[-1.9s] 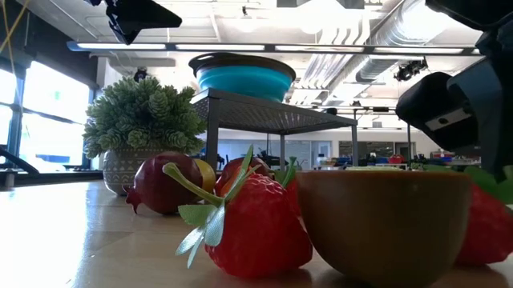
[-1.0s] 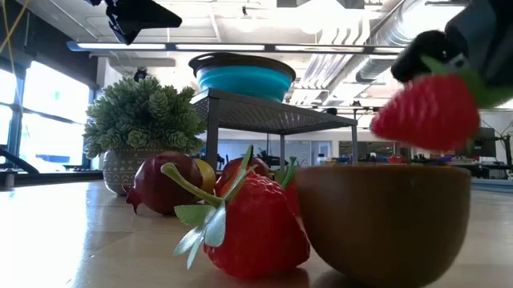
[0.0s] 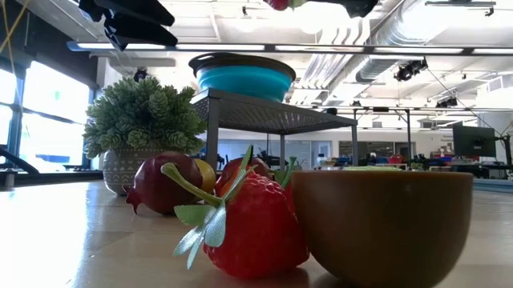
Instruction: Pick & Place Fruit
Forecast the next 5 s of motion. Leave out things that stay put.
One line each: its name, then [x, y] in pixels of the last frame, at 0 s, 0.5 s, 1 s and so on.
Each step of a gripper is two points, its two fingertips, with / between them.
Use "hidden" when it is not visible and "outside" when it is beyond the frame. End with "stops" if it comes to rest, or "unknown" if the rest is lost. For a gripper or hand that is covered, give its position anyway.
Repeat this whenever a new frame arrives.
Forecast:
red strawberry: [280, 2] [259, 2] [261, 17] hidden hidden hidden hidden hidden hidden hidden hidden
robot's left gripper: [176, 40]/[174, 24] [176, 41]/[174, 24] [172, 48]/[169, 35] [173, 47]/[169, 35] [173, 47]/[169, 35] [173, 47]/[169, 35] [173, 47]/[169, 34] [174, 46]/[170, 33] [170, 46]/[162, 28] [166, 45]/[156, 24] [165, 47]/[155, 26]
robot's right gripper: outside outside [278, 14]/[278, 14] [268, 50]/[269, 50] [280, 68]/[280, 68] [275, 63]/[276, 64] [279, 29]/[279, 30] [304, 3]/[304, 3] outside outside outside

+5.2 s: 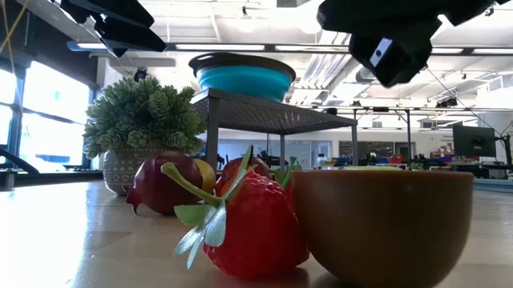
red strawberry: [284, 204] [284, 204] [284, 204] [284, 204] [284, 204] [284, 204] [284, 204] [284, 206] [284, 208] [273, 134] [262, 59]
robot's right gripper: [320, 21]/[319, 21] [312, 69]/[312, 69] [309, 94]/[305, 103] [316, 100]/[305, 121] [300, 121]/[293, 136] [285, 164]/[281, 169] [284, 199]/[281, 197] [279, 197]/[277, 196] [276, 195]/[276, 195] [277, 191]/[277, 191] [275, 52]/[275, 53]

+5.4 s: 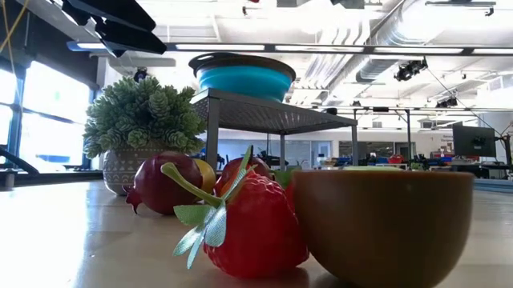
red strawberry: [253, 0] [240, 16] [238, 37] hidden hidden hidden hidden hidden hidden hidden hidden
robot's left gripper: [166, 49]/[156, 30] [173, 48]/[171, 35] [174, 45]/[178, 38] [174, 45]/[178, 38] [174, 44]/[179, 39] [174, 44]/[179, 39] [174, 44]/[179, 39] [174, 44]/[179, 39] [174, 46]/[177, 40] [175, 47]/[175, 39] [173, 45]/[168, 33]
robot's right gripper: outside [253, 12]/[253, 12] [250, 34]/[250, 34] [251, 24]/[251, 24] [248, 47]/[248, 47] [240, 61]/[240, 61] [241, 63]/[242, 62] [242, 52]/[243, 52] [256, 11]/[256, 11] outside outside

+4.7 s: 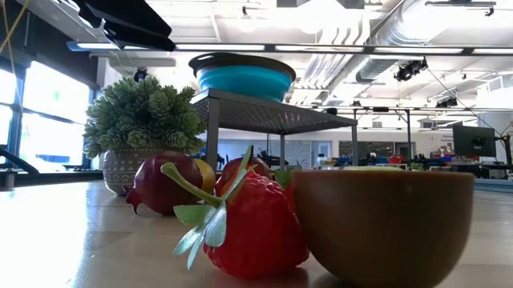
brown kiwi half: [382, 226] [382, 226] [382, 226] [382, 226] [382, 226] [382, 226] [382, 226] [376, 219] [362, 202] [340, 153] [291, 11]
robot's left gripper: [175, 46]/[172, 34] [172, 47]/[166, 36] [171, 50]/[164, 39] [170, 51]/[164, 41] [170, 51]/[164, 41] [168, 54]/[161, 45] stops
robot's right gripper: outside outside outside outside outside/[329, 78] [400, 98]/[338, 151] [388, 98]/[320, 154] [399, 270]/[315, 238] [375, 258]/[316, 237] [355, 194]/[307, 203] outside/[257, 15]

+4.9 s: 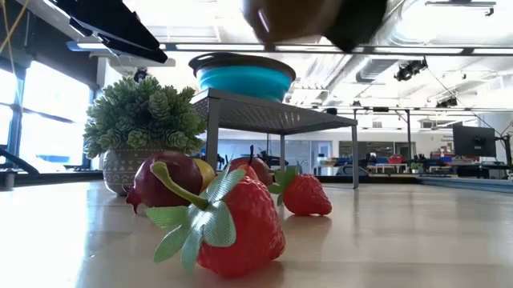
brown kiwi half: [293, 10] [282, 17] [271, 25] [261, 32] hidden hidden hidden hidden hidden hidden hidden
robot's left gripper: [166, 57]/[160, 48] [166, 57]/[160, 47] [167, 57]/[160, 48] [171, 53]/[171, 49] [171, 51]/[172, 49] [171, 51]/[172, 49] [171, 51]/[172, 49] [171, 51]/[173, 48] [170, 53]/[170, 49] [169, 56]/[164, 49] [164, 58]/[155, 46]
robot's right gripper: outside/[263, 47] outside outside [250, 29]/[257, 39] [252, 63]/[256, 72] [250, 60]/[255, 71] [259, 17]/[261, 30] outside outside outside outside

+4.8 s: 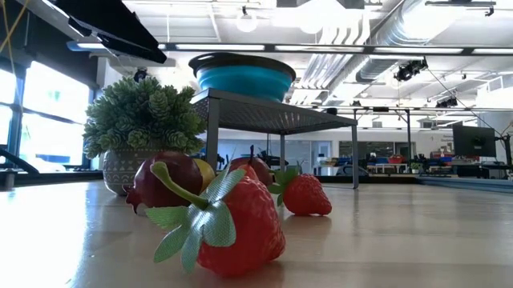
red-orange pear: [240, 192] [240, 192] [240, 192] [240, 192] [240, 192] [239, 192] [238, 191] [236, 190] [238, 153] [237, 14] hidden
robot's right gripper: outside outside [245, 57]/[246, 58] [247, 108]/[247, 109] [255, 114]/[257, 123] [249, 164]/[251, 162] [247, 161]/[248, 160] [248, 160]/[248, 160] [245, 128]/[245, 128] outside outside

